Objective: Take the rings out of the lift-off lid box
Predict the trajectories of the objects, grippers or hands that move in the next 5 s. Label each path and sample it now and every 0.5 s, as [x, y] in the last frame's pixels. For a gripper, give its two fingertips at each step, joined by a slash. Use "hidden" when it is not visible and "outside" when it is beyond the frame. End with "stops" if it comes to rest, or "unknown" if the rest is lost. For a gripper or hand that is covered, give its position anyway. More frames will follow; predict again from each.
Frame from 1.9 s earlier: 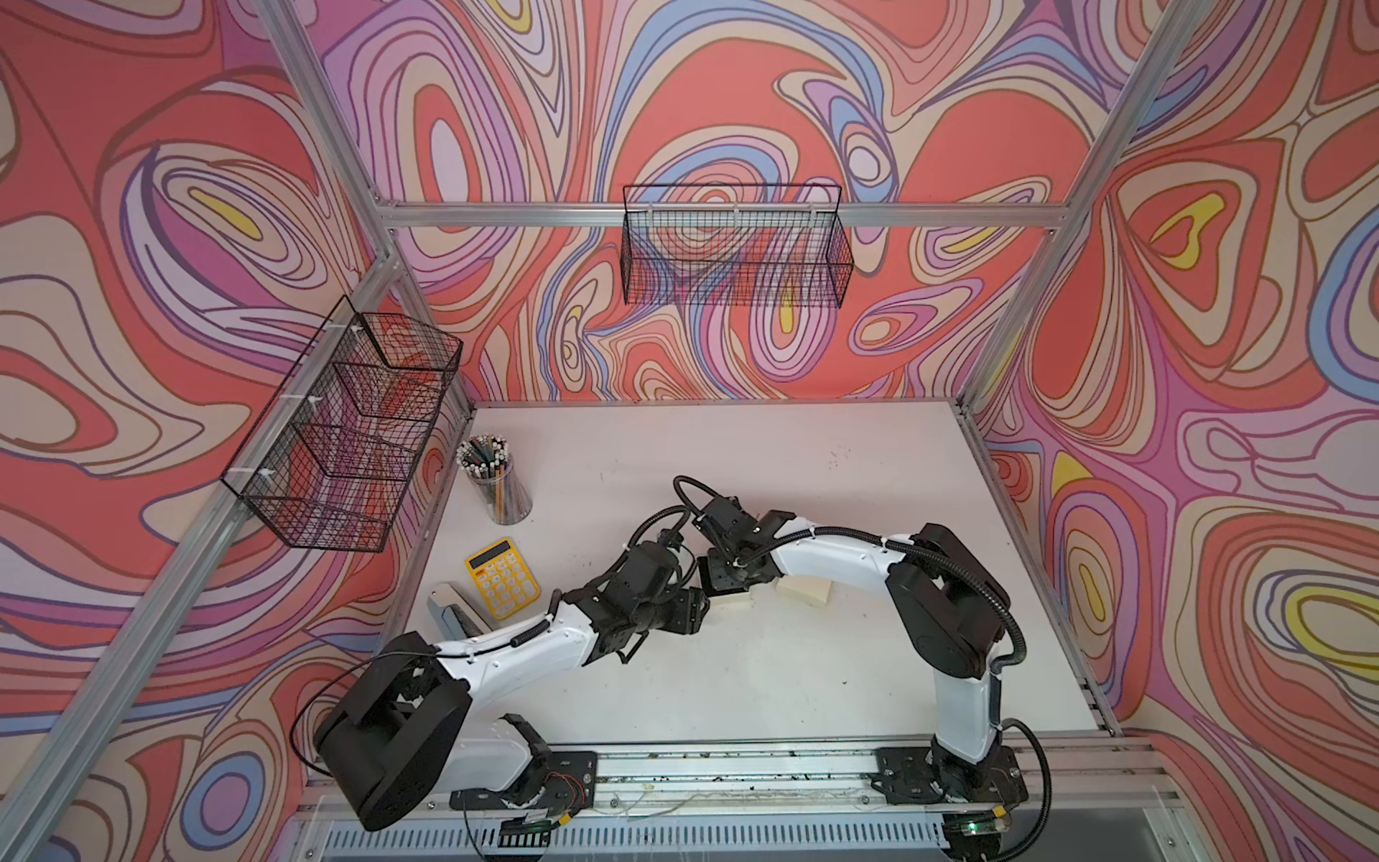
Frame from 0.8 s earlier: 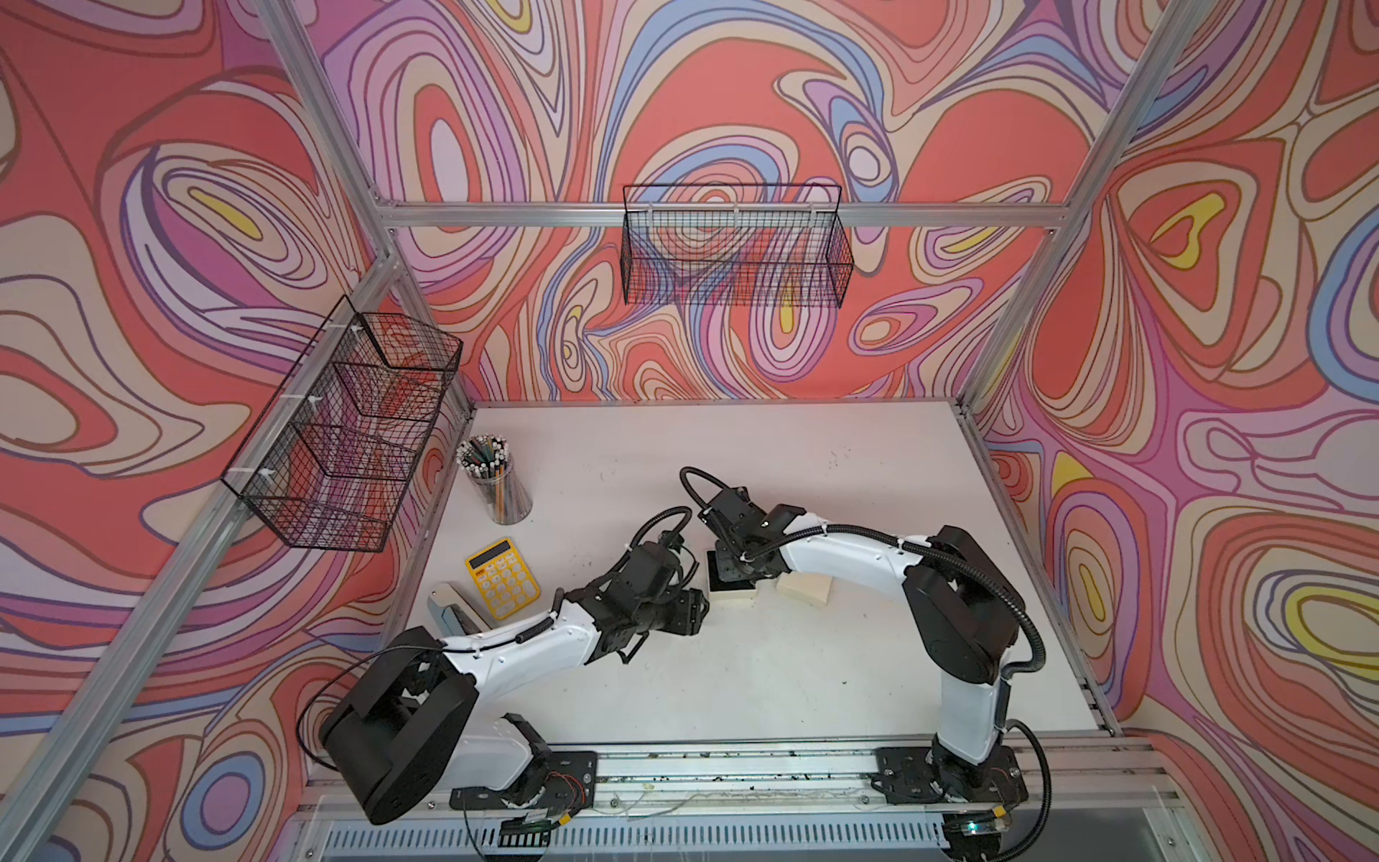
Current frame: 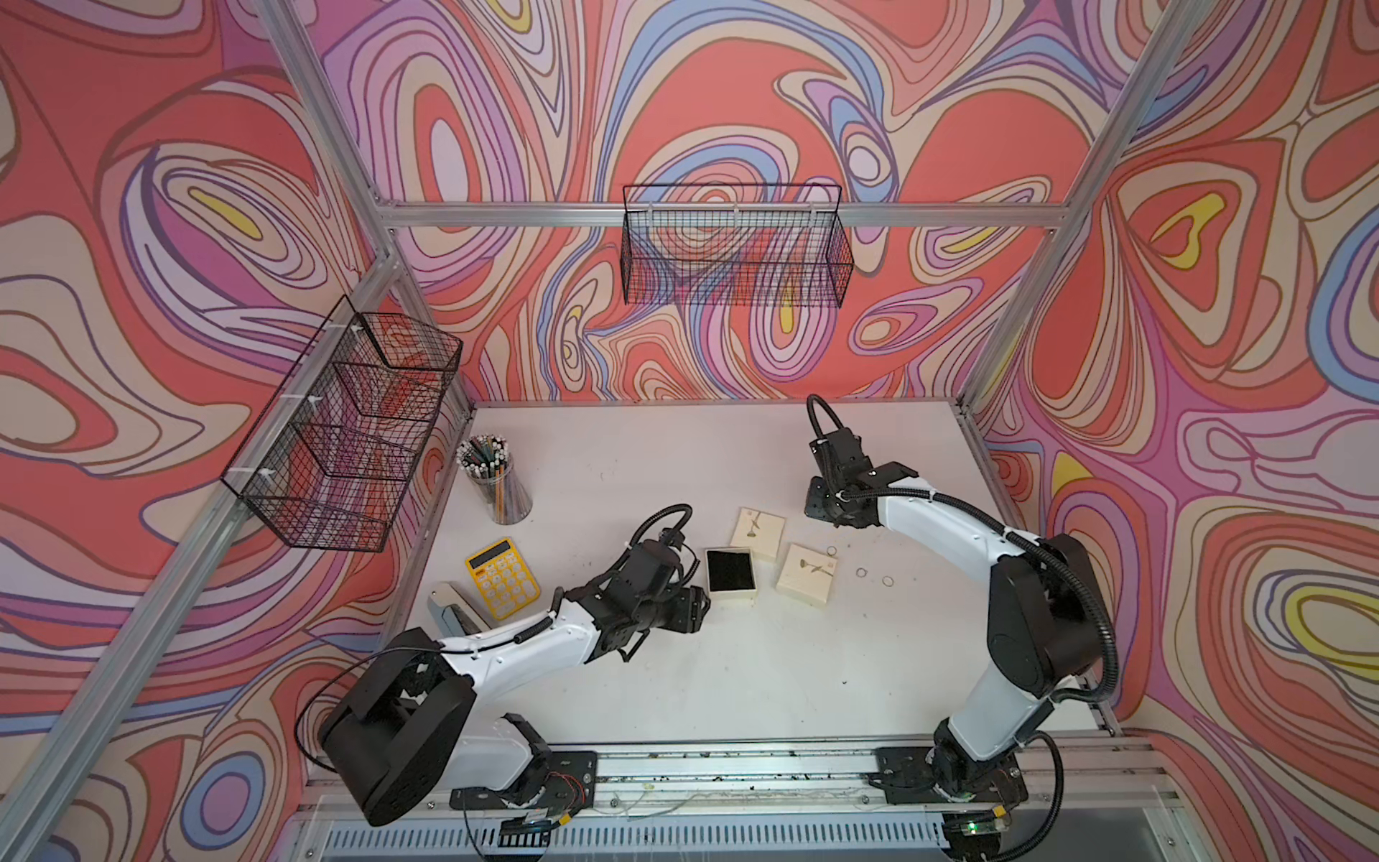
cream box lid with bow: [756, 532] [756, 532] [756, 532] [756, 532] [754, 532] [752, 530] [756, 524] [748, 539] [740, 555] [733, 571] [732, 572]
left gripper: [709, 601]/[705, 616] [707, 590]/[702, 608] [702, 586]/[698, 606] [702, 584]/[696, 610] [696, 588]/[687, 625] [694, 588]/[685, 625] [687, 584]/[679, 621] [684, 580]/[676, 615] [680, 575]/[673, 609] stops
right gripper: [817, 515]/[823, 517] [812, 530]/[821, 534] [784, 524]/[810, 532] [737, 528]/[784, 541] [728, 524]/[782, 541] [720, 532]/[778, 543] [726, 526]/[784, 532] [718, 542]/[777, 547] [710, 557]/[770, 561] [702, 573]/[763, 575] [701, 575]/[762, 576]

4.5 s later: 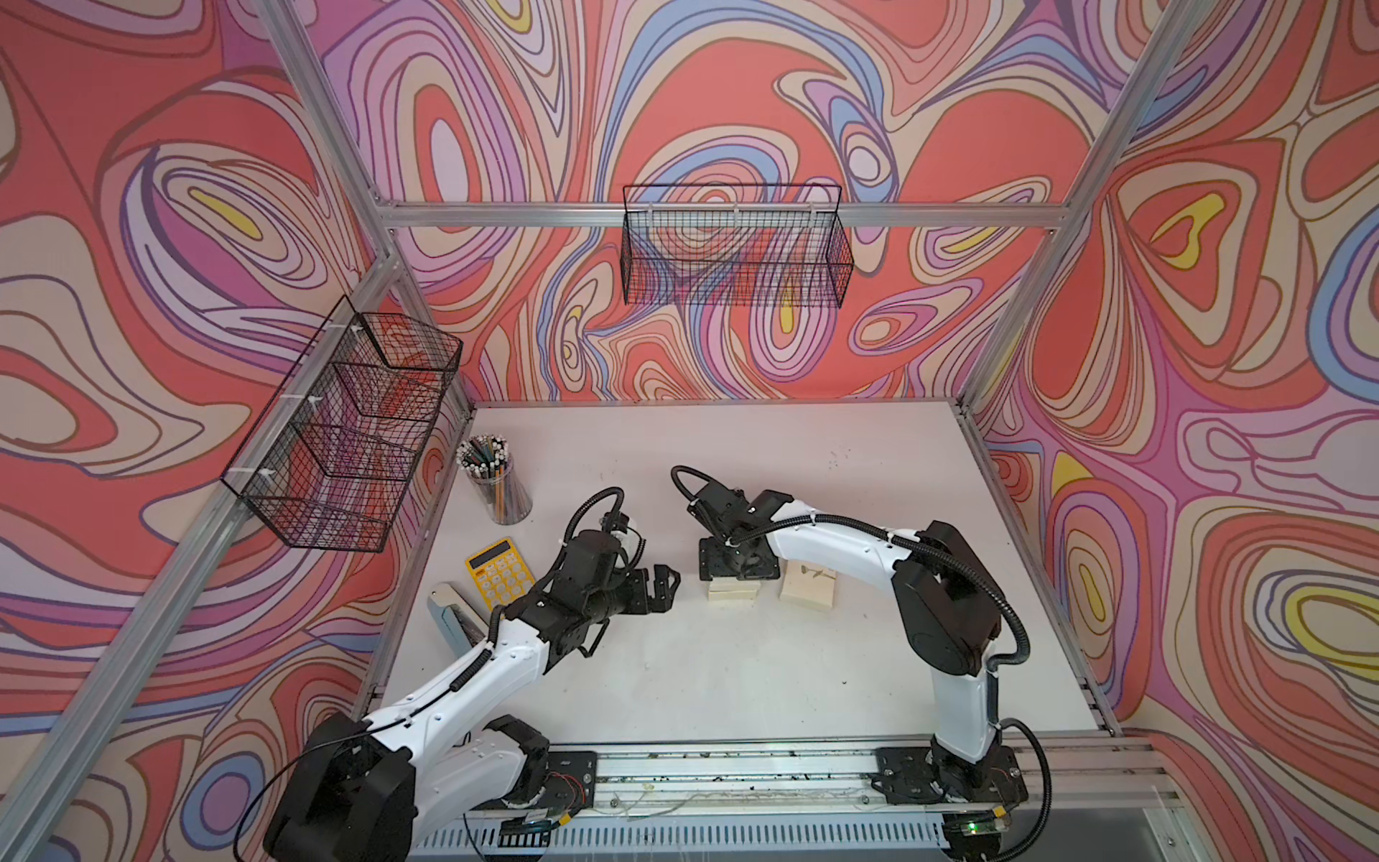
right gripper: [702, 573]/[763, 575] [701, 575]/[762, 576] [699, 577]/[761, 577] [696, 578]/[760, 578] [696, 581]/[762, 581] [705, 579]/[767, 580] [719, 578]/[764, 582] [726, 584]/[763, 589] [725, 590]/[762, 595] [723, 595]/[760, 602] [722, 601]/[758, 610]

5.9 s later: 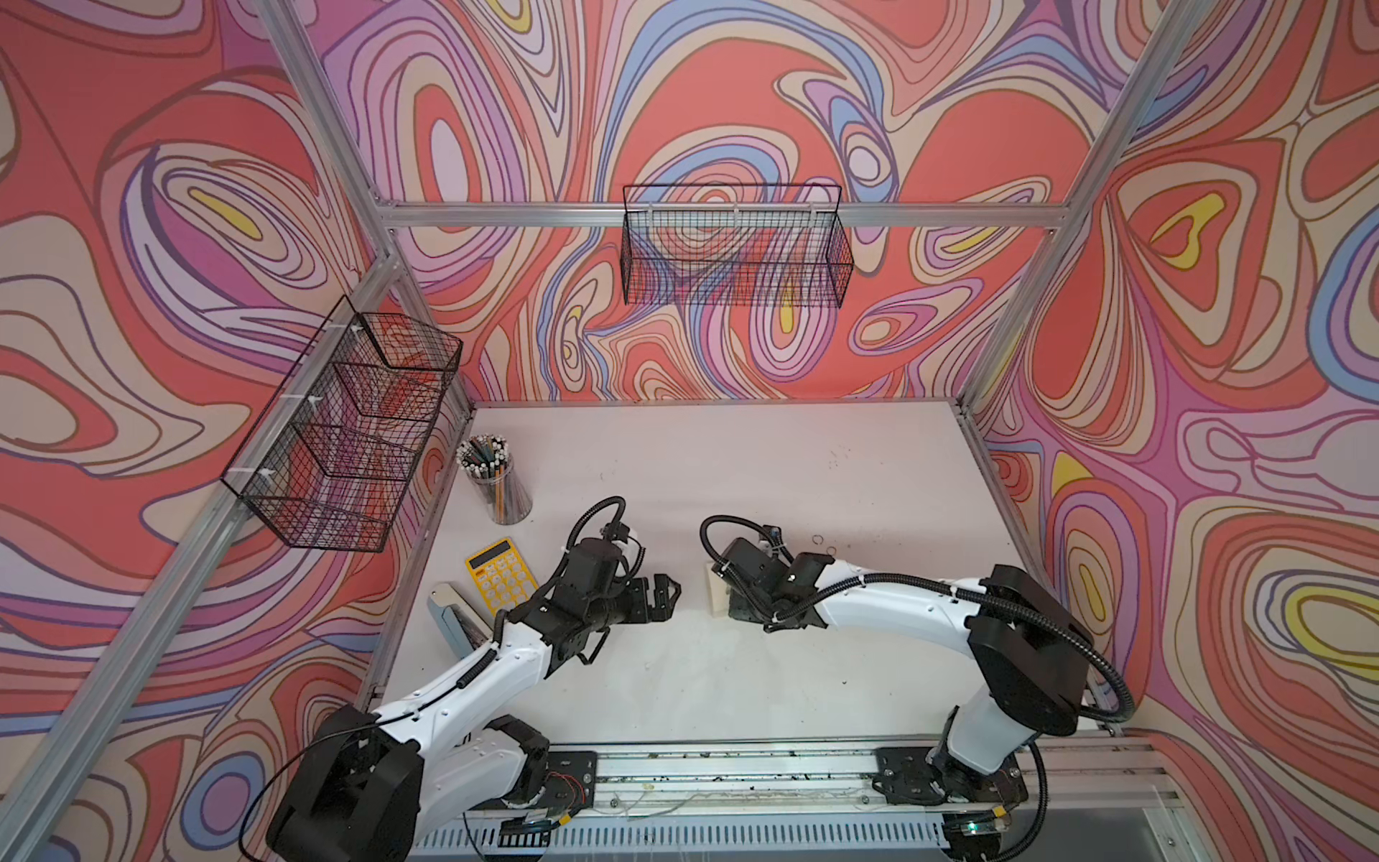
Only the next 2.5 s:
left gripper: [679, 580]/[672, 614] [668, 567]/[662, 603] [565, 519]/[597, 522] [531, 532]/[591, 532] [518, 526]/[586, 526] [513, 519]/[582, 519]
right gripper: [730, 610]/[767, 618] [733, 571]/[767, 578] [827, 500]/[907, 506] [878, 523]/[954, 540] [889, 510]/[960, 531] [892, 493]/[961, 517]

